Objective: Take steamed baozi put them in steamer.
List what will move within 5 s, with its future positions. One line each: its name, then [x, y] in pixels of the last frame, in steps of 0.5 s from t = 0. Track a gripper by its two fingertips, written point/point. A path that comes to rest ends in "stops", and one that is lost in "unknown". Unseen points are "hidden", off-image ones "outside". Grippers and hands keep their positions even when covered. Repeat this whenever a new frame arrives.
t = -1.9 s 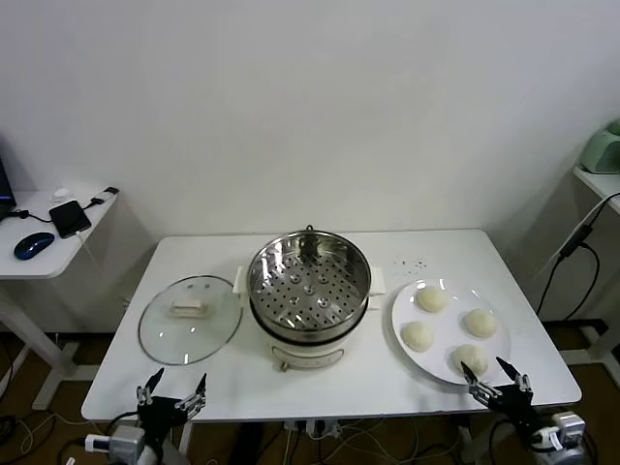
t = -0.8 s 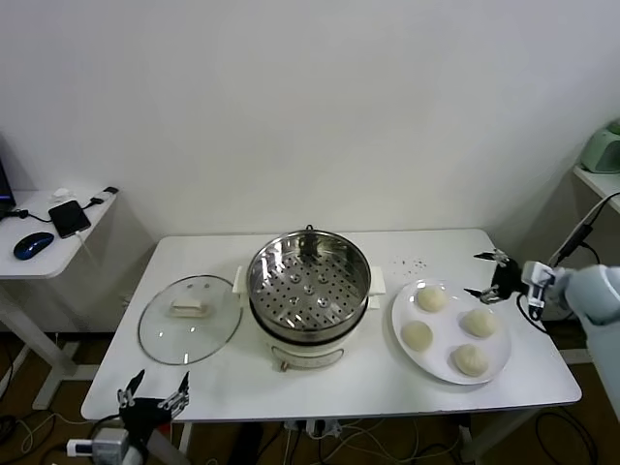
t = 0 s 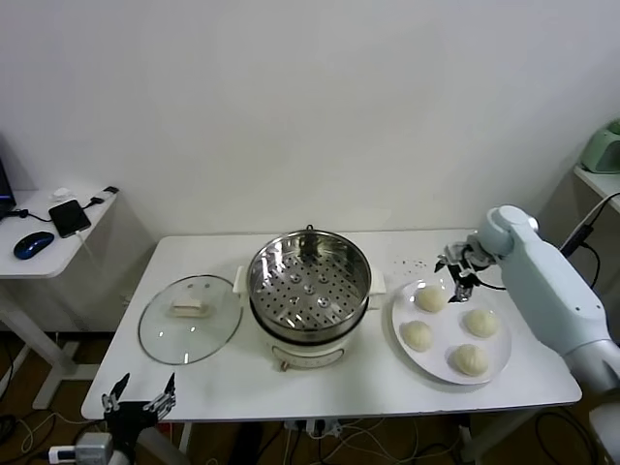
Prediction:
white steamed baozi: [432, 298] [430, 298] [430, 298] [429, 298] [429, 282] [394, 241] [340, 220] [316, 230] [309, 246] [305, 254] [304, 257]
robot's right gripper: [436, 276]/[449, 306] [428, 280]/[438, 310] [428, 285]/[437, 314] [429, 286]/[437, 313] [432, 276]/[437, 297] [386, 218]/[392, 239] [324, 211]/[338, 231] [302, 232]/[323, 245] [300, 247]/[322, 256] [296, 254]/[318, 262] [290, 252]/[322, 265]

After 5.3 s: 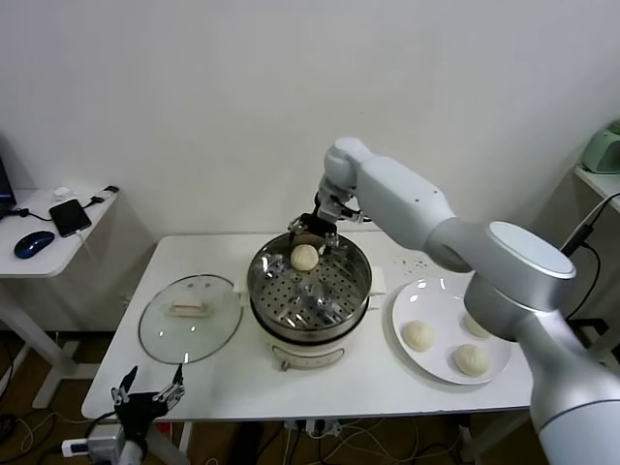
white steamed baozi: [418, 336] [418, 336] [418, 336] [418, 336] [418, 336] [418, 336] [418, 336] [418, 336] [418, 336] [419, 328] [422, 296]
robot's left gripper: [133, 367]/[177, 363] [134, 372]/[178, 369] [137, 373]/[181, 370] [145, 365]/[189, 364] [150, 359]/[193, 358] [153, 361]/[196, 360] [148, 364]/[192, 362] [146, 365]/[190, 363] [149, 364]/[192, 362] [150, 365]/[193, 363] [156, 357]/[198, 356]
robot's right gripper: [295, 241]/[327, 255] [312, 204]/[340, 229] [364, 185]/[375, 217] [412, 214]/[414, 246] [428, 263]/[428, 295] [426, 290]/[426, 321] [420, 307]/[424, 339] [417, 317]/[425, 349] [417, 323]/[425, 352] [421, 322]/[426, 340] [426, 288]/[431, 307]

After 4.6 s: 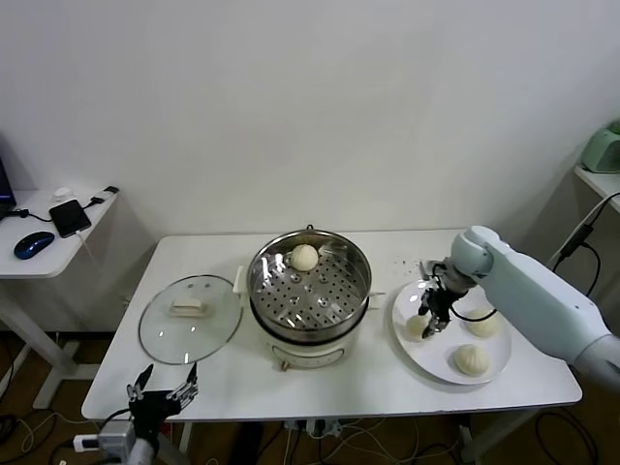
white steamed baozi: [419, 326] [422, 289] [362, 245] [324, 266] [287, 286] [277, 294] stops
robot's left gripper: [150, 365]/[193, 363] [156, 355]/[199, 354] [148, 348]/[192, 346] [141, 343]/[185, 339] [142, 339]/[185, 335] [141, 339]/[184, 335] [139, 343]/[182, 338] [143, 348]/[187, 344] [159, 353]/[203, 350] stops
robot's right gripper: [422, 318]/[427, 337] [421, 277]/[426, 296] [359, 241]/[363, 260] [304, 263]/[306, 281] [283, 282]/[285, 301] [282, 276]/[285, 307] [318, 251]/[325, 284] [408, 266]/[421, 302] [464, 313]/[483, 350] [468, 333]/[487, 368] [465, 340]/[484, 375]

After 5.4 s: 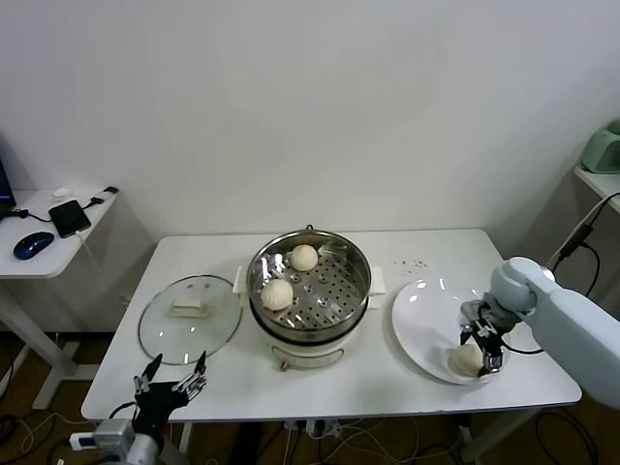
white steamed baozi: [470, 359] [471, 347] [438, 289] [376, 253] [332, 264] [322, 292] [314, 311] stops
robot's left gripper: [159, 354]/[202, 351] [158, 352]/[201, 349] [151, 346]/[194, 342] [143, 342]/[186, 337] [140, 337]/[184, 332] [137, 336]/[182, 331] [139, 336]/[183, 331] [140, 337]/[184, 332] [148, 336]/[191, 331] [161, 343]/[203, 339] [158, 348]/[200, 343]
robot's right gripper: [465, 346]/[482, 378] [470, 348]/[480, 366] [442, 285]/[451, 303] [356, 236]/[370, 252] [325, 260]/[346, 266] [313, 295]/[334, 296] [304, 314]/[332, 314] [298, 294]/[337, 298] [360, 233]/[384, 263] [442, 252]/[455, 285] [471, 281]/[483, 313]

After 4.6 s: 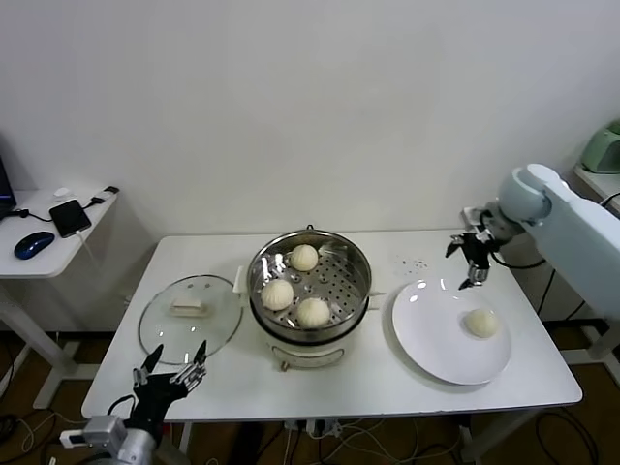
white steamed baozi: [480, 323] [480, 323] [480, 323] [480, 323] [479, 323] [463, 289] [410, 257] [355, 259] [338, 272] stops
robot's left gripper: [160, 345]/[203, 340] [156, 349]/[199, 345] [153, 353]/[195, 348] [151, 354]/[193, 348] [151, 354]/[193, 348] [156, 350]/[198, 345] [164, 341]/[206, 338] [165, 333]/[207, 331] [162, 330]/[204, 329] [160, 329]/[203, 327] [153, 325]/[196, 321]
robot's right gripper: [451, 259]/[463, 291] [472, 286]/[484, 318] [479, 302]/[491, 333] [478, 309]/[489, 340] [479, 312]/[489, 339] [477, 298]/[484, 319] [411, 238]/[416, 259] [355, 251]/[357, 272] [338, 265]/[340, 286] [345, 269]/[347, 290] [339, 250]/[339, 281]

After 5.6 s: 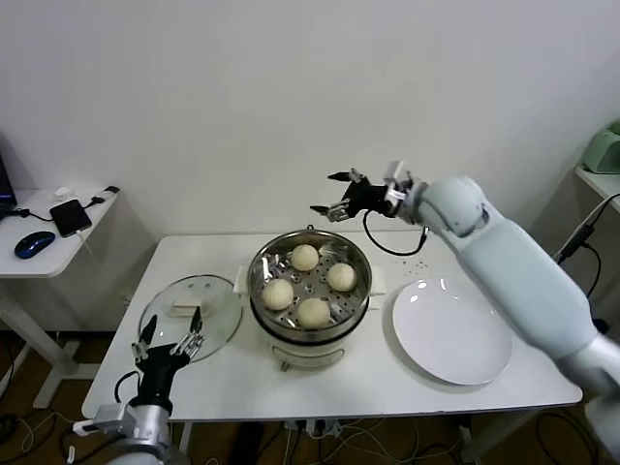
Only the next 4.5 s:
robot's left gripper: [151, 317]/[193, 308] [145, 306]/[189, 303] [133, 290]/[171, 304] [150, 282]/[167, 305] [161, 288]/[170, 312] [174, 287]/[181, 310] [171, 277]/[180, 300] [171, 269]/[181, 292] [174, 272]/[180, 288] [173, 283]/[174, 286]
robot's right gripper: [330, 180]/[312, 211] [423, 195]/[389, 205] [477, 270]/[441, 269] [495, 297]/[458, 293] [498, 309]/[460, 304] [503, 314]/[465, 308] [505, 318]/[467, 312] [502, 320]/[465, 314] stops

